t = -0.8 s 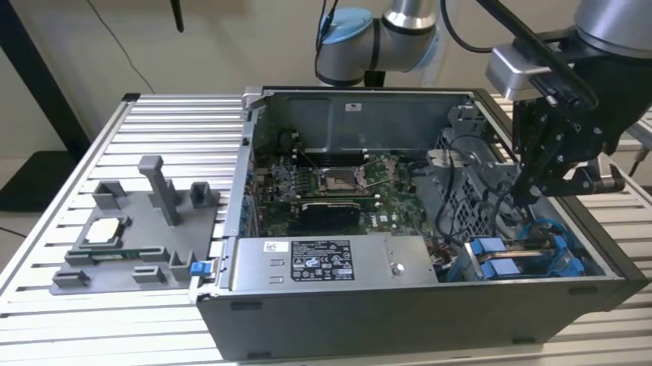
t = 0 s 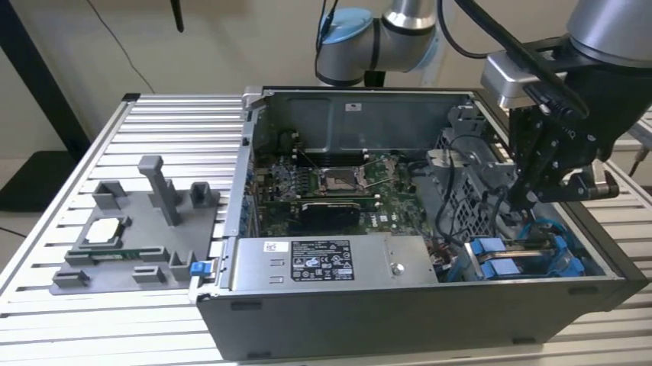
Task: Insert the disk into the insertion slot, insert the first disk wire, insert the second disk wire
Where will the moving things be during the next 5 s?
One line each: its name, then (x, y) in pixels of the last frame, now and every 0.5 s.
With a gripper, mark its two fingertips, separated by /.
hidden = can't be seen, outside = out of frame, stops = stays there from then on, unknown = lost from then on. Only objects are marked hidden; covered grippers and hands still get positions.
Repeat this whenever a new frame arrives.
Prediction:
gripper: (520, 203)/(520, 203) (519, 205)/(519, 205) (519, 205)/(519, 205) (518, 206)/(518, 206) (518, 207)/(518, 207) (518, 207)/(518, 207) (517, 208)/(517, 208) (516, 212)/(516, 212) (516, 215)/(516, 215) stops

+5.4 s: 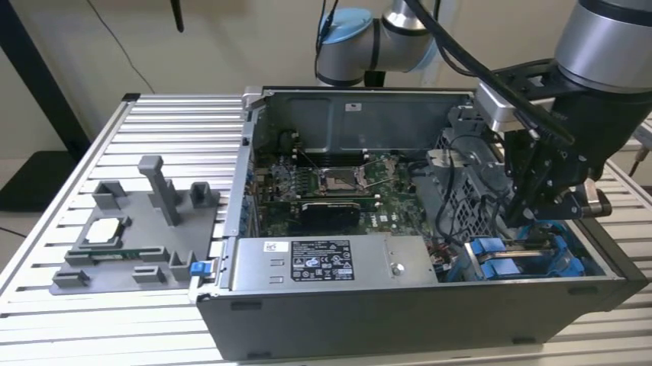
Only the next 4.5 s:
gripper: (518, 220)/(518, 220) (520, 223)/(520, 223) (521, 227)/(521, 227) (525, 229)/(525, 229) (527, 231)/(527, 231) (526, 232)/(526, 232) (526, 233)/(526, 233) (525, 235)/(525, 235) (510, 201)/(550, 261) (517, 189)/(560, 250)

